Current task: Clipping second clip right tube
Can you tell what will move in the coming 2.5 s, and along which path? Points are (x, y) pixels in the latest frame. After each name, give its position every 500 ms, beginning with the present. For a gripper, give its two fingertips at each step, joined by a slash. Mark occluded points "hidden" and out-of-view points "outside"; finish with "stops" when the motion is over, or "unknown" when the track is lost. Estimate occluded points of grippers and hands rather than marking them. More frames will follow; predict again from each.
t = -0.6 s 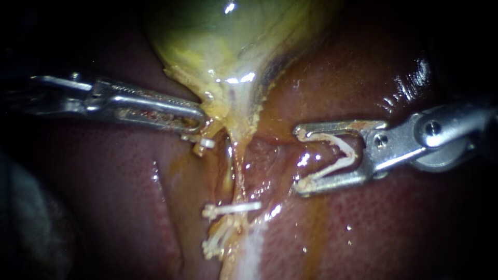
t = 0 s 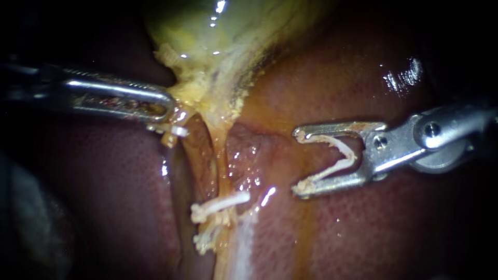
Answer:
white surgical clip: (326, 162) (297, 171) (261, 182) (229, 194) (219, 212) (208, 226)
right gripper: (295, 132)/(295, 191) (268, 144)/(263, 200) (233, 158)/(226, 210) (203, 172)/(195, 221) (189, 190)/(187, 241) (175, 205)/(173, 255)

